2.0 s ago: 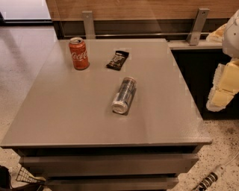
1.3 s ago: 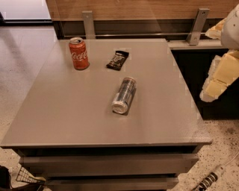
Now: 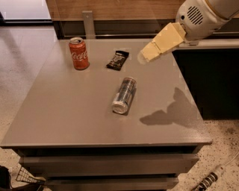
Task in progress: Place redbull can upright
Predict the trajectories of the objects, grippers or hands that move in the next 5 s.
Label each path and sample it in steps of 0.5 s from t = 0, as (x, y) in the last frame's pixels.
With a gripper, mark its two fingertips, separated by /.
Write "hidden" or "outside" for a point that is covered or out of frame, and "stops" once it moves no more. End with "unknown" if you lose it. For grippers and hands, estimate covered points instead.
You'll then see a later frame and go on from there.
robot gripper: (140, 60)/(184, 40) (139, 58)/(190, 44) (135, 61)/(189, 50) (128, 66)/(186, 58) (121, 70)/(183, 65) (112, 69)/(174, 69) (106, 72)/(168, 79) (105, 78)/(166, 89) (105, 84)/(163, 95) (105, 89)/(156, 98) (111, 92)/(147, 98)

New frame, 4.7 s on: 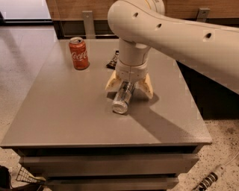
silver and blue Red Bull can: (124, 95) (127, 96) (130, 96) (129, 96) (134, 90) (145, 76) (152, 63) (152, 54) (143, 52) (133, 51) (129, 55)
robot gripper: (106, 90)/(151, 98) (113, 93)/(145, 98) (121, 95)/(140, 97) (120, 95)/(140, 97) (124, 89)/(145, 91) (134, 75)/(155, 75) (141, 62)/(157, 59) (141, 52)/(152, 48) (131, 51)/(141, 46) (122, 49)/(130, 44) (118, 55)/(125, 47)

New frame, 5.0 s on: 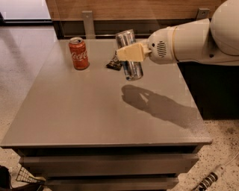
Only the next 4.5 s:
silver and blue Red Bull can: (129, 55) (127, 55) (124, 57) (119, 60) (116, 65) (115, 70) (114, 76) (112, 83) (111, 86) (111, 87)
robot gripper: (118, 55)/(125, 47) (115, 56)/(123, 48) (113, 58)/(121, 50) (110, 62)/(118, 53) (107, 68)/(116, 58) (107, 74)/(116, 63) (105, 81)/(114, 70) (103, 88)/(112, 76) (102, 90)/(112, 78) (101, 90)/(112, 79)

